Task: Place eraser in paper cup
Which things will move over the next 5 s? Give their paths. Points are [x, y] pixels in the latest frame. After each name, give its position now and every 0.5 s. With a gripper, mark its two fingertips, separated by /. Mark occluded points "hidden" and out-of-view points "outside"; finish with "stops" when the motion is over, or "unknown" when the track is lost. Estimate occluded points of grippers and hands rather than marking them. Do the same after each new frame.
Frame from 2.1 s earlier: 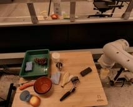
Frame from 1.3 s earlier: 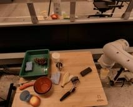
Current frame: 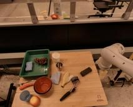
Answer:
robot's right gripper: [101, 76]/[96, 62] [99, 75]/[94, 62] [98, 74]/[92, 61] [96, 74]/[90, 61] [94, 73]/[88, 61] [93, 73]/[87, 61] [93, 73]/[87, 62] [93, 73]/[86, 62] [91, 74]/[84, 63] [90, 75]/[83, 65] [88, 73]/[85, 69]

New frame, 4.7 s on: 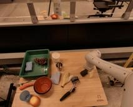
black rectangular eraser: [86, 72] [85, 70] [85, 68] [84, 67] [83, 65] [83, 63] [82, 62] [80, 60] [78, 59] [76, 58] [73, 57]
robot's right gripper: [89, 75]/[83, 67] [87, 72]/[85, 69] [86, 70]/[86, 70] [87, 69]/[86, 68] [86, 67]/[85, 65] [85, 64]/[85, 63] [84, 62]/[84, 61] [83, 59]/[82, 58] [80, 57]/[79, 56] [78, 55]/[77, 54] [74, 53]/[74, 52]

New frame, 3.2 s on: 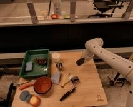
black rectangular eraser: [82, 61] [79, 60] [77, 59] [75, 58] [73, 56] [70, 55] [68, 54] [66, 53] [63, 52] [61, 51] [59, 50]
robot's right gripper: [84, 61]/[83, 60] [82, 58]/[81, 57] [79, 56]/[78, 55] [77, 54]/[76, 53] [74, 52]/[73, 52] [71, 51]/[71, 50] [69, 50]/[68, 50] [66, 49]/[66, 49] [64, 49]/[63, 48] [62, 48]/[62, 48] [60, 47]/[60, 47]

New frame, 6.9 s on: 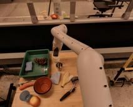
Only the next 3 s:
robot's right gripper: [57, 50]/[56, 50] [56, 51]/[56, 51] [60, 53]/[54, 52] [63, 53]/[51, 51] stops

